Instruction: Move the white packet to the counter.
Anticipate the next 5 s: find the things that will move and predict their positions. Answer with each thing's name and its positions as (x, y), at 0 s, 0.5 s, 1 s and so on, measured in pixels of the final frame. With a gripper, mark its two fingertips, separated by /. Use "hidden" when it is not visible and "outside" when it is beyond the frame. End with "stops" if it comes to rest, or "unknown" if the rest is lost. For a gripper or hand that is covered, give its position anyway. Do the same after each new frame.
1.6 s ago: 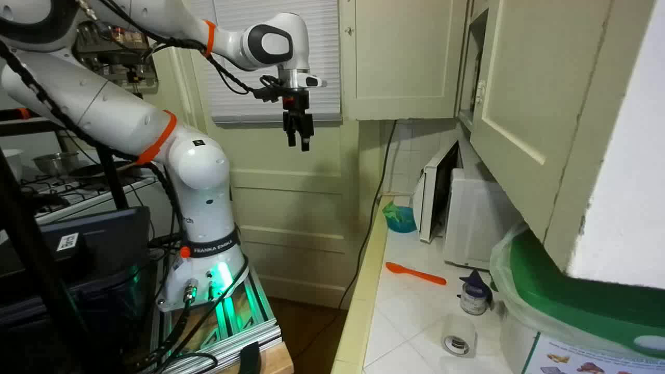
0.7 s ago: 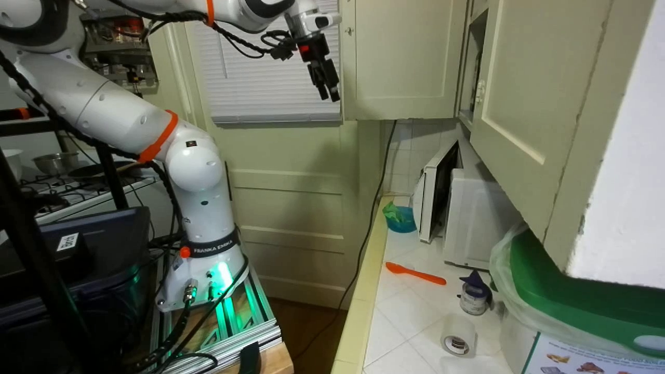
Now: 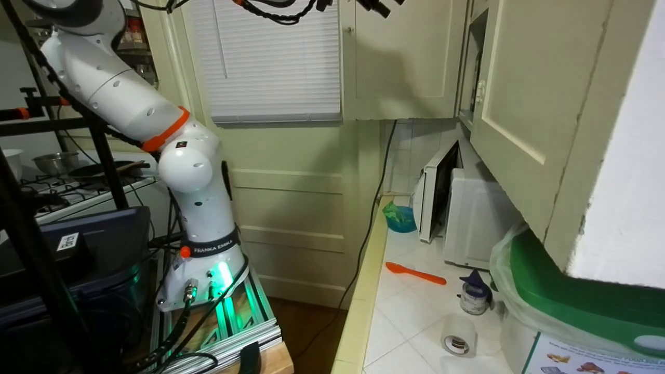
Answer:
gripper: (406, 0)/(391, 14) outside/(409, 4) outside outside outside outside outside outside outside outside outside

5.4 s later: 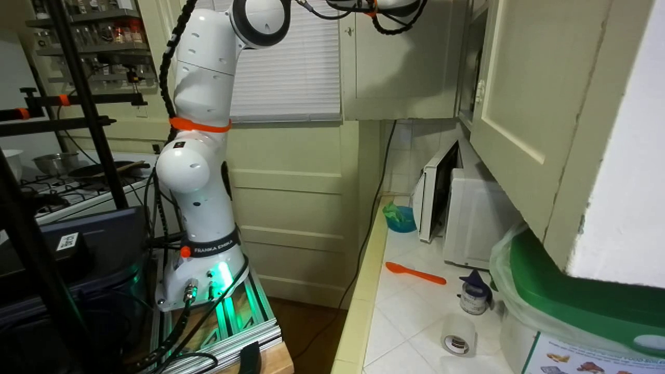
white packet: hidden hidden hidden hidden hidden hidden (460, 11) (454, 25) (448, 42) (445, 58) (441, 69)
gripper: outside outside outside outside outside outside outside (459, 2)/(458, 2) (450, 24)/(450, 24) (445, 50)/(445, 50) (445, 53)/(445, 53)

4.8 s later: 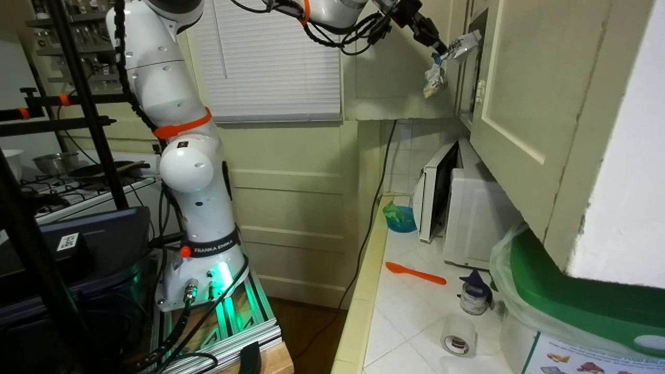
white packet: (446, 63) (433, 78) (420, 104) (417, 129) (415, 155) (409, 180) (418, 193) (424, 206) (429, 247) (432, 273) (431, 273)
gripper: (445, 51)/(445, 51) (434, 66)/(434, 66) (420, 93)/(420, 93) (417, 115)/(417, 115) (417, 141)/(417, 141) (406, 167)/(406, 166) (416, 176)/(417, 176) (425, 185)/(425, 185) (426, 202)/(429, 201) (418, 206)/(438, 191) (411, 185)/(434, 160)

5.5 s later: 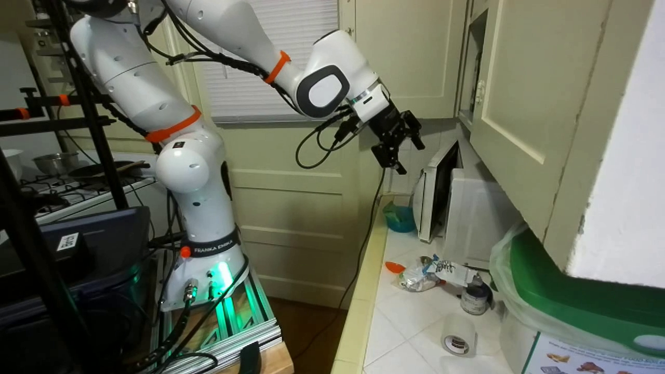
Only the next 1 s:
gripper: (404, 173)/(421, 150) (404, 156)/(414, 135) (407, 144)/(413, 127)

